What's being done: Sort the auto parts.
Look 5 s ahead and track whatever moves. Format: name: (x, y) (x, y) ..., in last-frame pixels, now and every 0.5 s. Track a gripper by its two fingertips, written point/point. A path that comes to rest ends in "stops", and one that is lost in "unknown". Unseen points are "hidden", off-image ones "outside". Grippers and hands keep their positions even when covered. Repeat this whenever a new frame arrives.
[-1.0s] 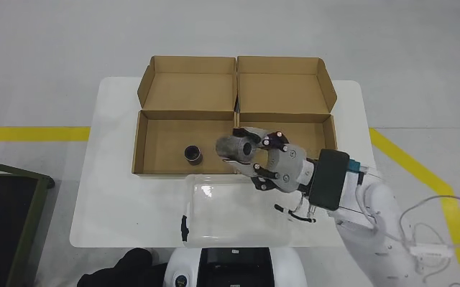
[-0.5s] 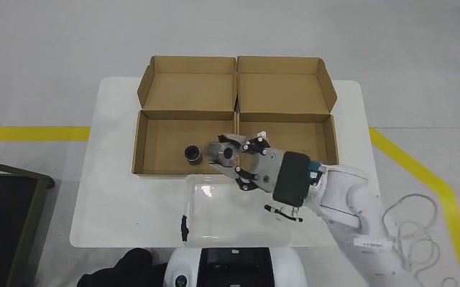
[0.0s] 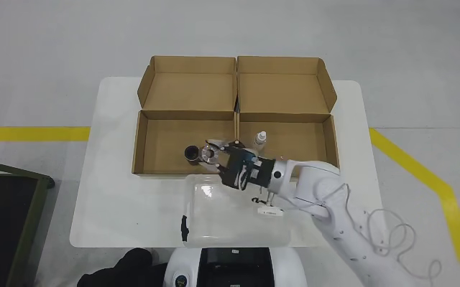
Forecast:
robot's right gripper: (200, 161)/(206, 144) (201, 157)/(206, 143) (207, 153)/(211, 141) (207, 155)/(211, 143) (207, 156)/(211, 145) (205, 159)/(211, 140) (199, 153)/(207, 128) (217, 166)/(239, 114) (265, 164)/(298, 123) (306, 170)/(347, 135) (318, 177)/(359, 145)

